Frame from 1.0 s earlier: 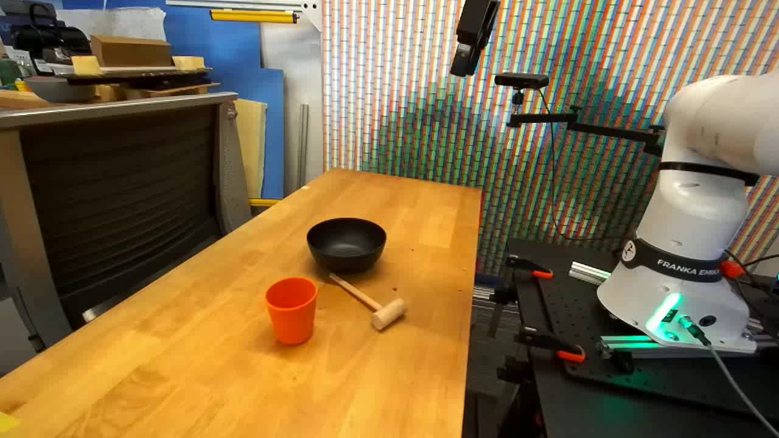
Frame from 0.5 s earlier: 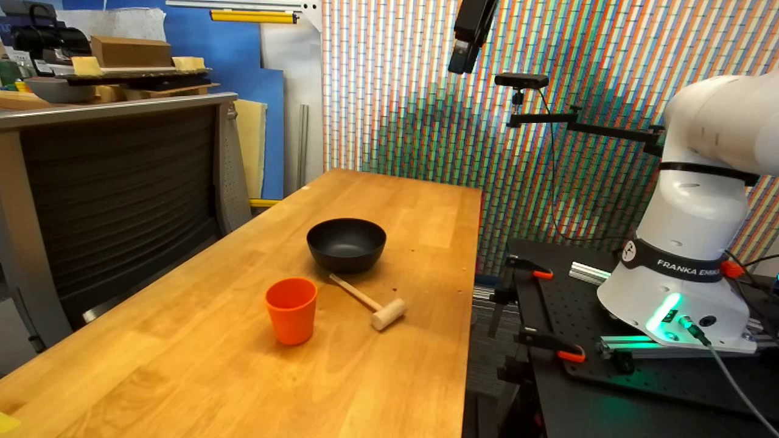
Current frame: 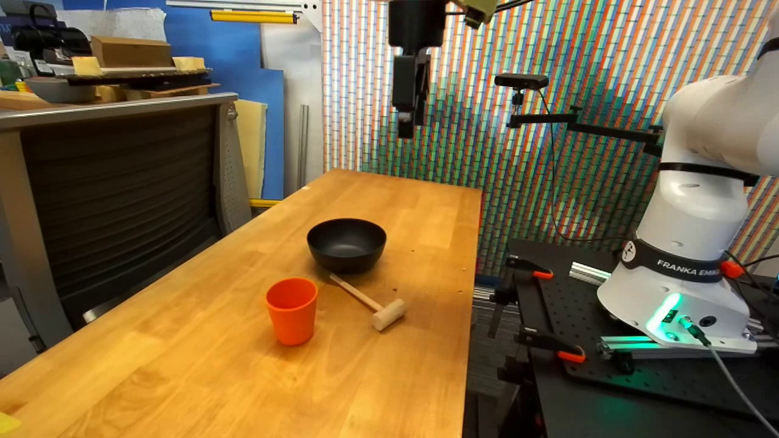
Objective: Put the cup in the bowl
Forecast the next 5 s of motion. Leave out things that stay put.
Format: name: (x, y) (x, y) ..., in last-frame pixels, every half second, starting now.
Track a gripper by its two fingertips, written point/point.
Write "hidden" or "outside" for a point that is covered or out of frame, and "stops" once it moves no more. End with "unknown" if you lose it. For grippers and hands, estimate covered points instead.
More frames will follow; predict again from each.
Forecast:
orange plastic cup: (292, 309) (292, 309) (291, 309) (290, 308) (288, 305) (293, 259) (329, 204) (362, 205) (361, 227) (351, 235) (353, 236)
gripper: (416, 124)/(406, 137) (349, 185)/(337, 207) (314, 246)/(302, 276) (307, 266)/(297, 291) (303, 284)/(299, 292) (299, 250)/(298, 251) (345, 173)/(343, 174) (379, 192)/(378, 194) (375, 216)/(374, 217) (359, 221)/(354, 227) (351, 190)/(332, 207)

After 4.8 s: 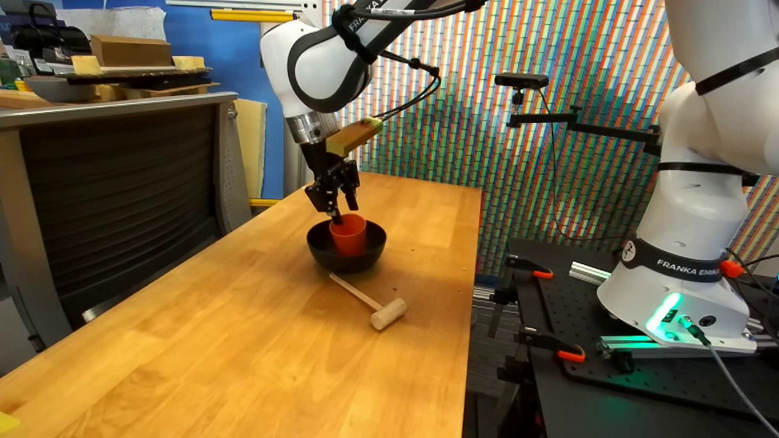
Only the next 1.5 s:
gripper: (354, 210)/(341, 223) (355, 143)/(335, 163) (379, 72)/(374, 95) (398, 60)/(406, 83)

